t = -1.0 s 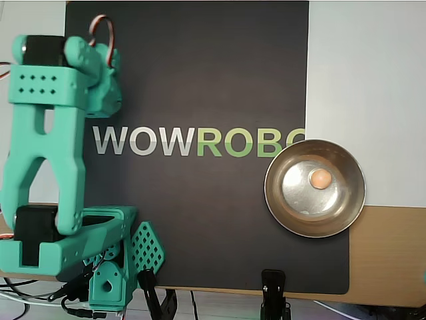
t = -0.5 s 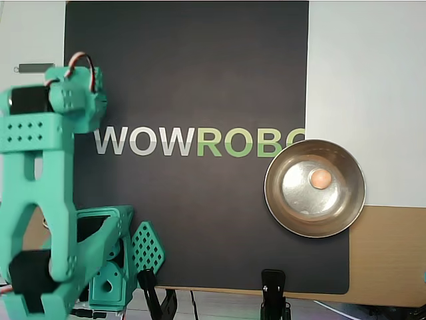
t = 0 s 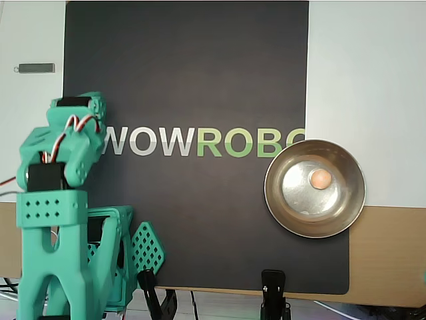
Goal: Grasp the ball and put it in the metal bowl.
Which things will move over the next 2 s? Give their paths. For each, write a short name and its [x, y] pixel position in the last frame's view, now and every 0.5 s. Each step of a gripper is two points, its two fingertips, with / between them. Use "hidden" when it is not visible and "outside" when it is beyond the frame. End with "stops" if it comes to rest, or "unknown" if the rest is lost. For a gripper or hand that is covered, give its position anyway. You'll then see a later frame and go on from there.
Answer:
green robot gripper: [99, 95]/[99, 95] [106, 89]/[106, 89] [113, 97]/[113, 97] [117, 103]/[117, 103] [119, 106]/[119, 106]

